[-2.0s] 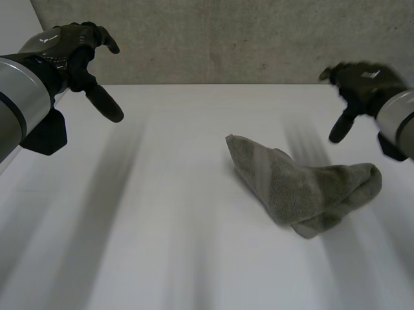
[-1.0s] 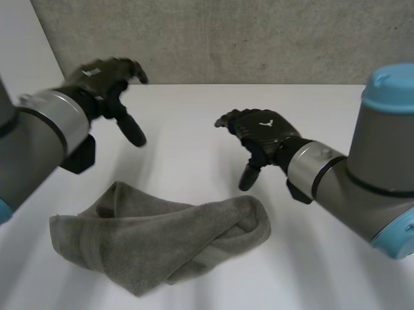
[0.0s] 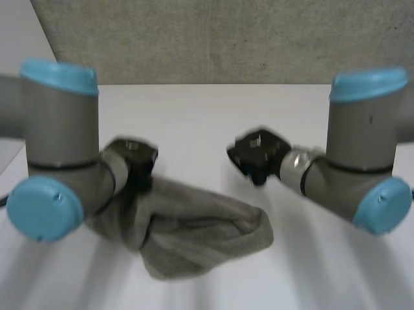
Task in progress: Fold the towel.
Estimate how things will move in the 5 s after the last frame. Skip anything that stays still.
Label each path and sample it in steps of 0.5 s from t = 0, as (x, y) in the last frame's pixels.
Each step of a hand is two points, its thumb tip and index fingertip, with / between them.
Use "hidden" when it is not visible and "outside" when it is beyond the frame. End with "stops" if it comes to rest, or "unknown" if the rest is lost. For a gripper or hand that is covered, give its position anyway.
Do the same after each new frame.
grey towel: (179, 225) (173, 168) (175, 184) (184, 204) (198, 205) (212, 206) (215, 207) (215, 207) (213, 208) (208, 206) (197, 152)
left robot hand: (144, 187)/(152, 173) (144, 158)/(153, 139) (144, 202)/(153, 175) (144, 238)/(155, 202) (146, 232)/(157, 190) (148, 227)/(160, 178) (135, 199)/(151, 145) (147, 223)/(160, 185) (145, 219)/(155, 195) (143, 215)/(152, 194) (131, 161)/(140, 140)
right robot hand: (258, 182)/(233, 158) (251, 186)/(226, 145) (242, 198)/(220, 158) (245, 203)/(224, 165) (266, 196)/(241, 152) (287, 188)/(258, 139) (287, 229)/(261, 180) (270, 242)/(254, 209) (266, 240)/(251, 211) (270, 225)/(252, 200) (280, 159)/(262, 135)

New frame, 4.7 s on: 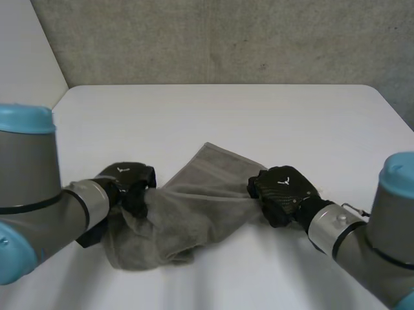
grey towel: (206, 205) (191, 117) (184, 87) (194, 185) (196, 187) (195, 186) (193, 184) (188, 181) (181, 183) (178, 186) (175, 185)
left robot hand: (142, 214)/(151, 193) (124, 126)/(132, 105) (118, 100)/(125, 75) (139, 212)/(148, 171) (152, 229)/(166, 174) (152, 235)/(166, 205) (139, 230)/(151, 206) (128, 204)/(137, 184) (115, 185)/(121, 167) (107, 185)/(112, 167) (102, 184)/(107, 166)
right robot hand: (272, 220)/(253, 196) (285, 119)/(268, 94) (289, 86)/(274, 61) (274, 201)/(256, 178) (272, 208)/(255, 184) (272, 208)/(255, 184) (272, 208)/(255, 184) (272, 207)/(254, 184) (264, 218)/(250, 198) (256, 230)/(242, 210) (255, 224)/(237, 203)

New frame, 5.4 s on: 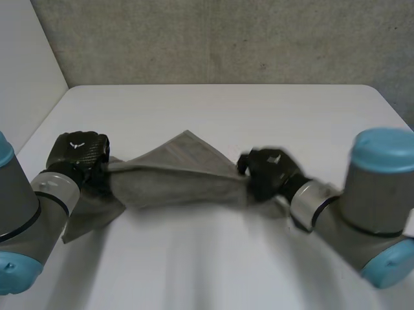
grey towel: (173, 183) (191, 179) (196, 180) (198, 170) (203, 145) (197, 108) (193, 104) (192, 151) (192, 179) stops
left robot hand: (100, 185)/(105, 166) (109, 192)/(118, 171) (144, 222)/(159, 179) (126, 184)/(139, 159) (91, 102)/(108, 74) (115, 104)/(125, 81) (128, 125)/(134, 103) (124, 175)/(130, 146) (114, 216)/(120, 184) (104, 225)/(110, 197) (106, 202)/(113, 187)
right robot hand: (257, 194)/(241, 172) (285, 156)/(271, 139) (289, 156)/(276, 141) (298, 136)/(283, 120) (321, 87)/(299, 68) (299, 85)/(283, 66) (286, 108)/(271, 87) (284, 168)/(269, 146) (283, 207)/(266, 183) (282, 210)/(265, 186) (283, 212)/(266, 188)

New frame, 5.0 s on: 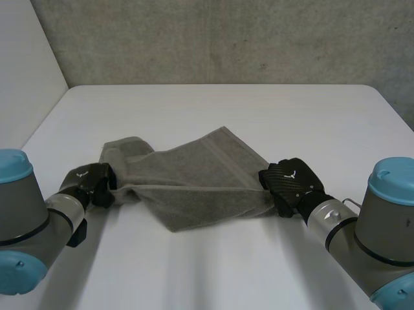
grey towel: (192, 180) (189, 183) (186, 175) (204, 133) (214, 95) (209, 100) (218, 127) (228, 148) (235, 160) (235, 169) (234, 172)
left robot hand: (107, 203)/(113, 188) (92, 185)/(96, 172) (65, 154)/(71, 140) (34, 72)/(43, 55) (48, 19)/(56, 5) (80, 54)/(88, 41) (90, 115)/(98, 98) (95, 145)/(105, 128) (105, 133)/(114, 118) (125, 137)/(133, 117) (126, 141)/(137, 97)
right robot hand: (283, 212)/(266, 188) (284, 217)/(269, 195) (305, 188)/(290, 171) (361, 73)/(345, 59) (366, 11)/(351, 0) (348, 50)/(335, 36) (356, 118)/(340, 99) (366, 151)/(348, 130) (356, 137)/(340, 120) (330, 152)/(313, 128) (340, 162)/(319, 118)

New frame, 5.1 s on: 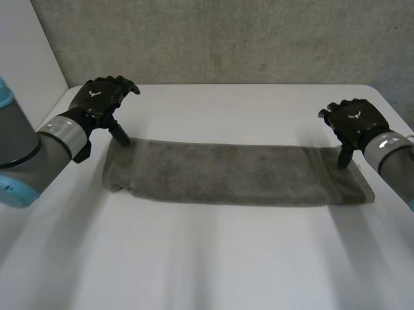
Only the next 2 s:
grey towel: (234, 173) (234, 173) (238, 173) (260, 173) (285, 174)
left robot hand: (126, 141)/(138, 92) (127, 198)/(134, 150) (128, 196)/(132, 146) (125, 197)/(130, 147) (125, 198)/(130, 149)
right robot hand: (342, 165)/(320, 116) (349, 203)/(331, 163) (363, 200)/(349, 173) (374, 166)/(362, 146) (310, 123)/(296, 101)

